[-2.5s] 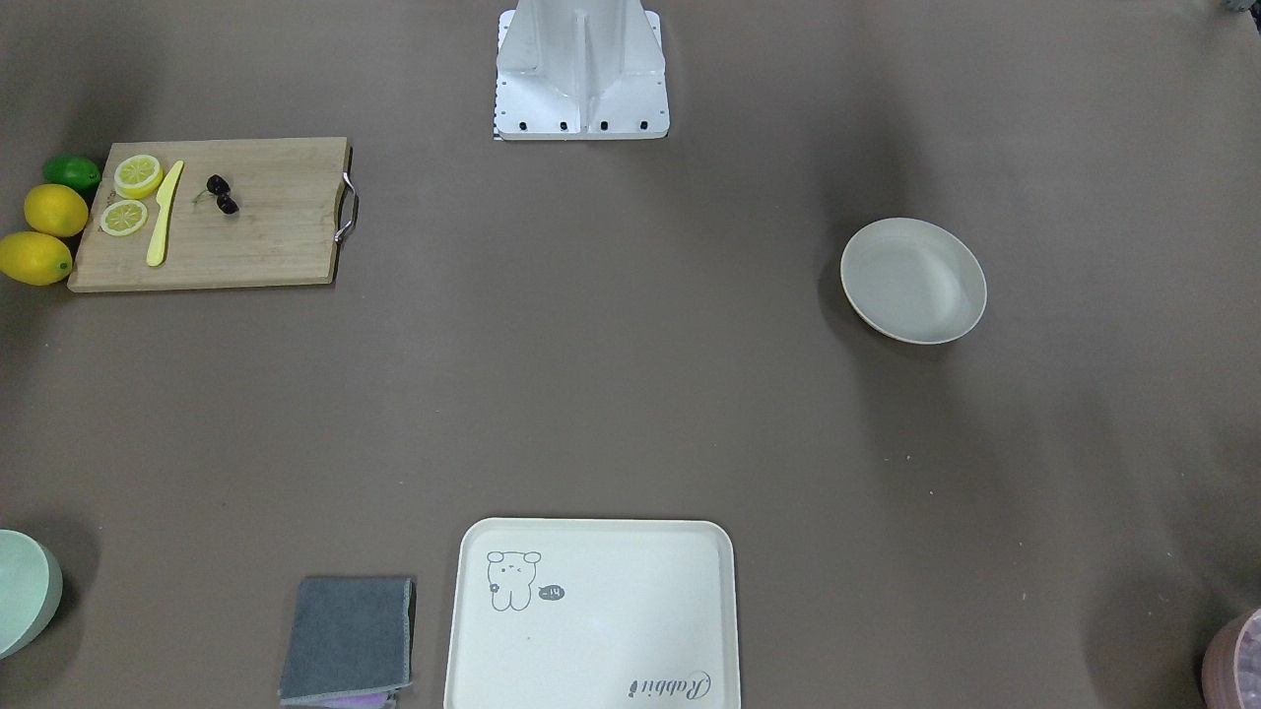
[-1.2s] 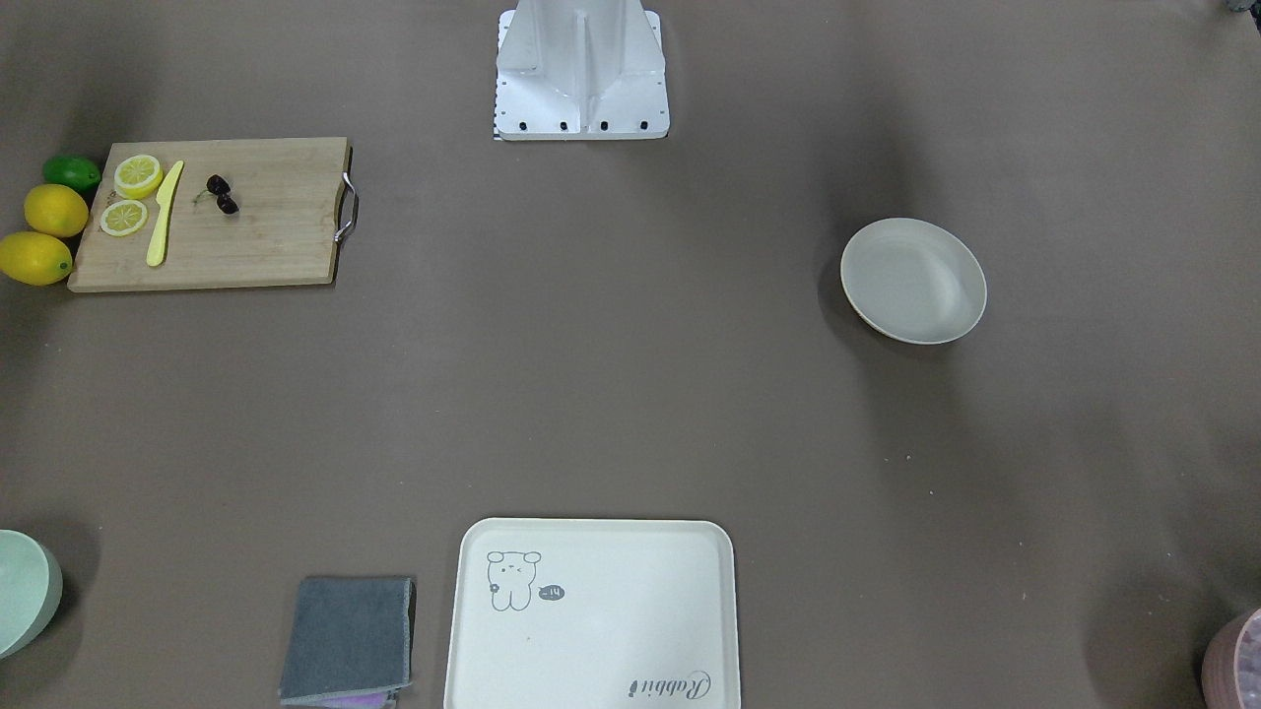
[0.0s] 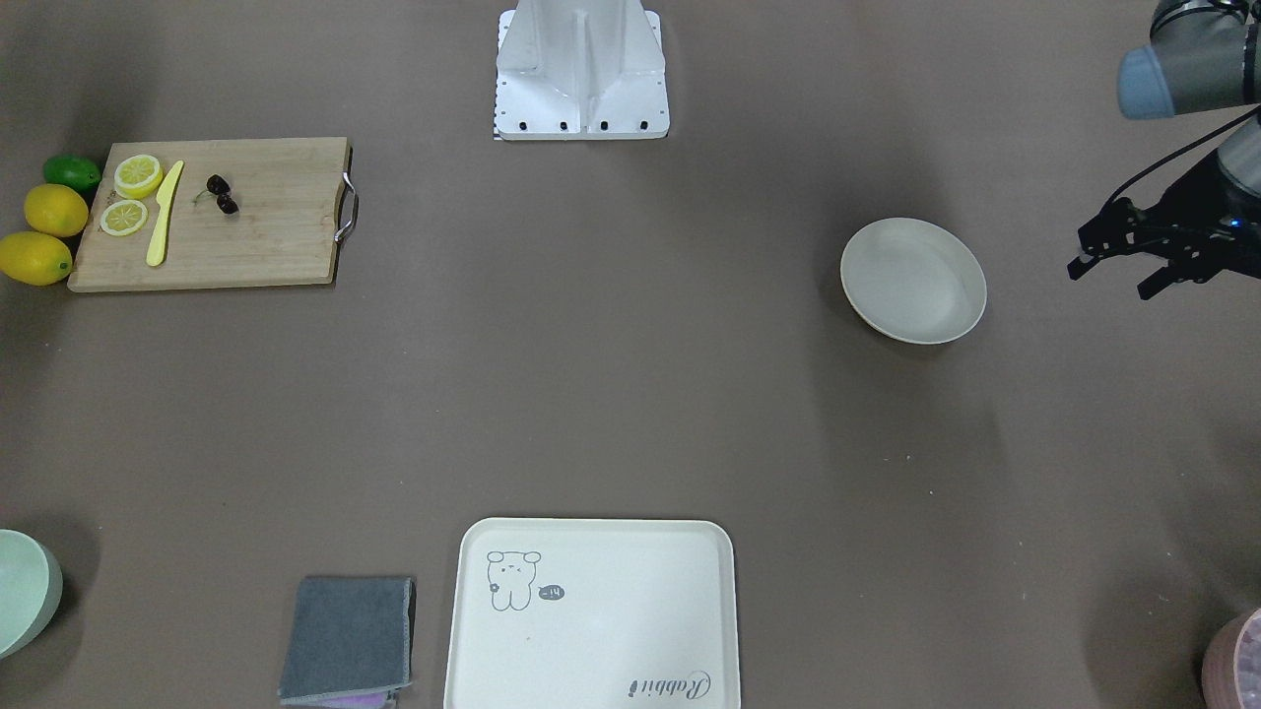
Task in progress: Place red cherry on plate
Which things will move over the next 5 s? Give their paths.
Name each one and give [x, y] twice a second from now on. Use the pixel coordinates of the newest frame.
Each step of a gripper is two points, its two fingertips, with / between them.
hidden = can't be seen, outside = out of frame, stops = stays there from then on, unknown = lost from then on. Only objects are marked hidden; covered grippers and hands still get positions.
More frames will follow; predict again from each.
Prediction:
round cream plate: [914, 282] [914, 282] [914, 282] [914, 282] [915, 283] [916, 283] [865, 270] [789, 254] [713, 238] [638, 245] [597, 274]
robot's left gripper: [1142, 293]/[1076, 274] [1083, 307]/[1022, 285] [1030, 316]/[974, 295] [1014, 314]/[962, 293] [999, 317]/[954, 300] [974, 311]/[966, 308] [962, 298]/[959, 297] [947, 264]/[944, 263] [826, 243]/[822, 242] [691, 249]/[687, 248] [669, 287]/[665, 286]

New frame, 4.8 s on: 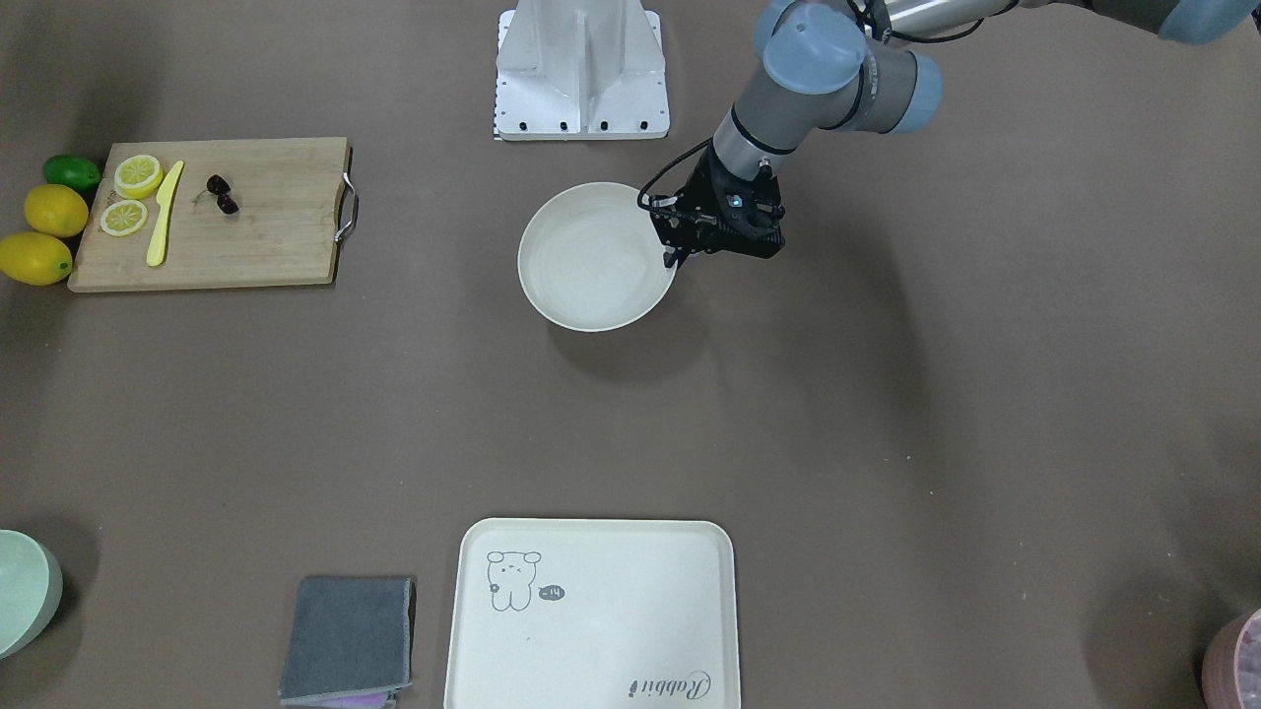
round cream plate: [599, 256] [596, 295] [593, 305] stops
robot's left gripper: [672, 265]/[669, 264] [667, 306]/[663, 305] [665, 316]/[662, 315] [687, 324]/[652, 317] [799, 351]/[737, 338] [1044, 358]/[981, 337] [1253, 302]/[1189, 283] outside outside outside outside

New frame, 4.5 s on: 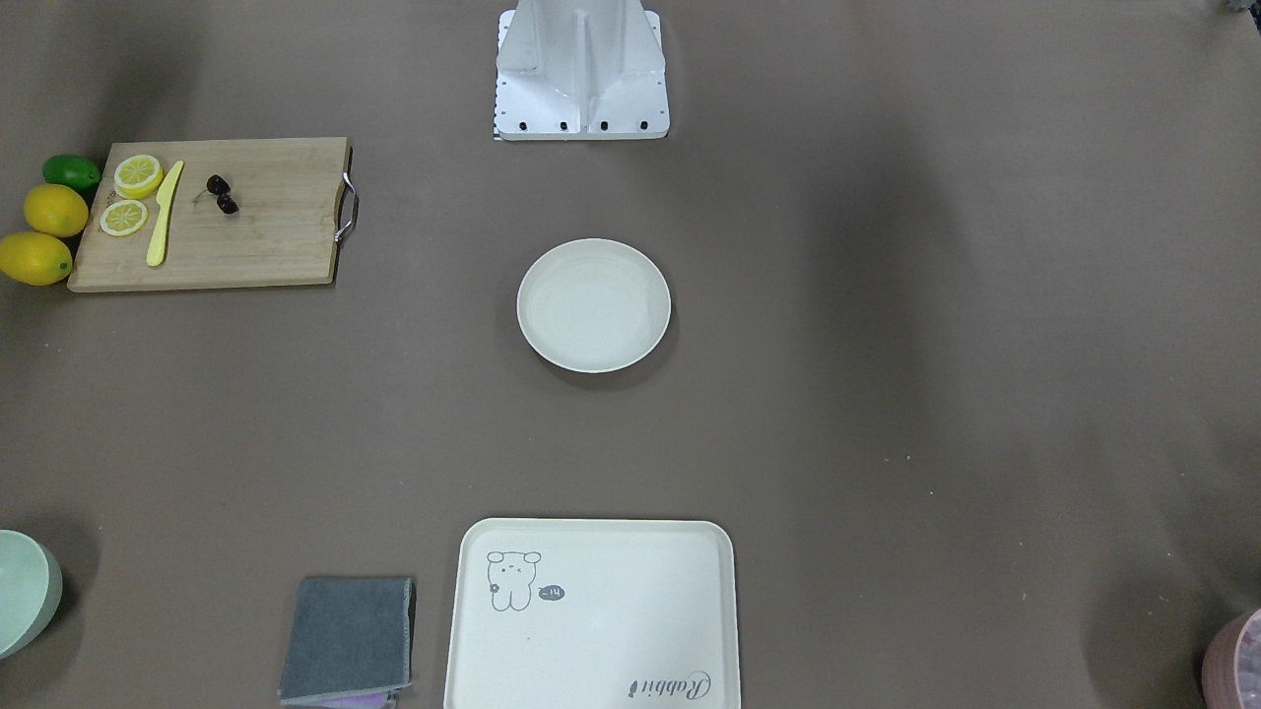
robot's right gripper: outside outside outside outside [79, 129]/outside [209, 156]/[123, 159] [262, 188]/[188, 193] [252, 190]/[183, 198] [245, 194]/[180, 201] [250, 197]/[194, 202] [237, 203]/[217, 204]

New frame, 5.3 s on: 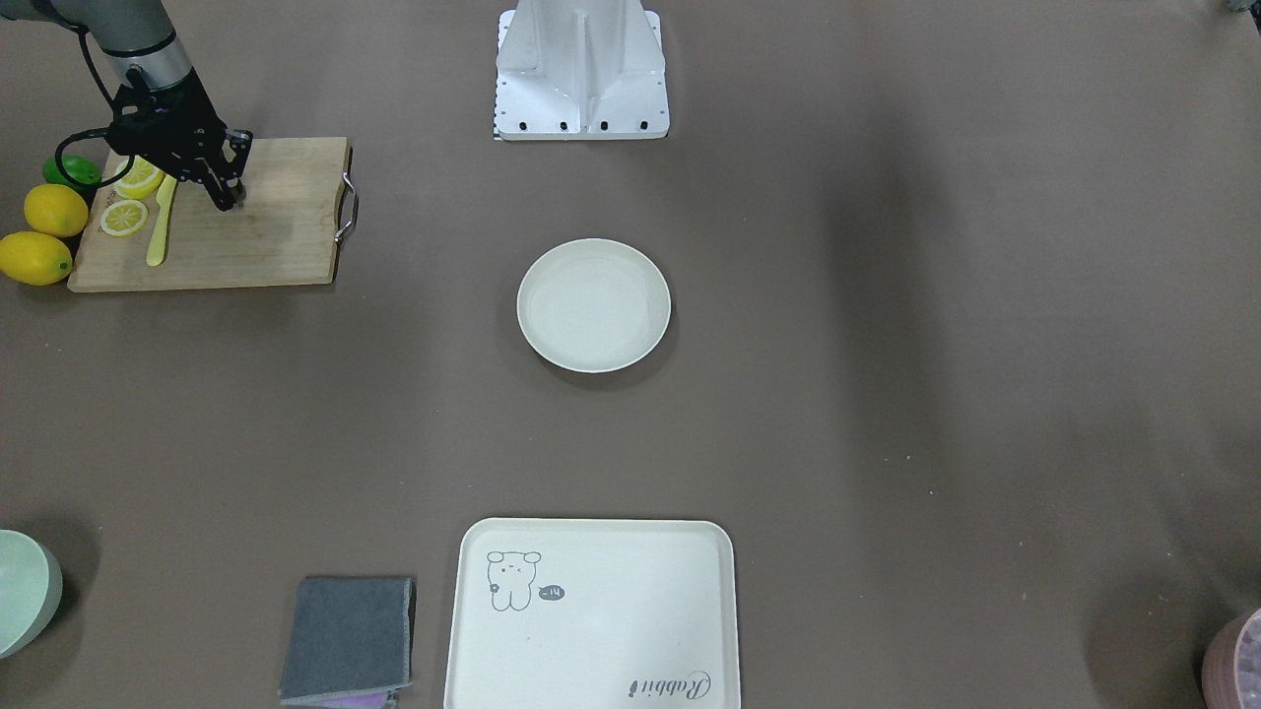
pair of dark red cherries: [223, 195] [211, 153] [242, 133] [391, 176] [465, 208] [522, 239] [579, 270] [585, 284] [585, 296] [584, 302] [582, 306]
robot's right gripper: [235, 201]/[224, 202] [221, 158]/[209, 159] [233, 124]/[220, 124] [374, 167]/[359, 166] [508, 223]/[495, 223] [569, 284]/[557, 284] [583, 274]/[572, 274] [585, 288]/[574, 288] [588, 300]/[578, 300] [586, 305]/[574, 304] [603, 307]/[545, 304]

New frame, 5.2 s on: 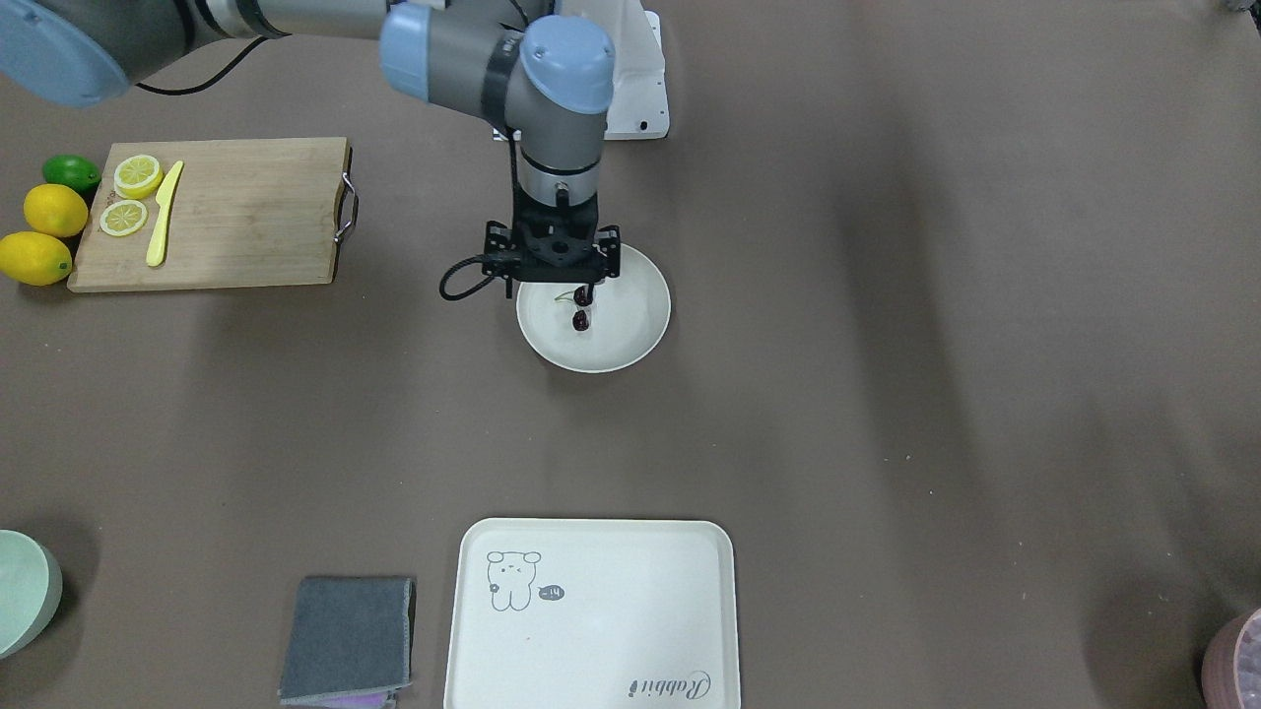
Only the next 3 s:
robot's right gripper: [584, 296]/[513, 295] [416, 283]/[332, 288] [250, 282]/[163, 290] [105, 245]/[21, 257] outside outside outside

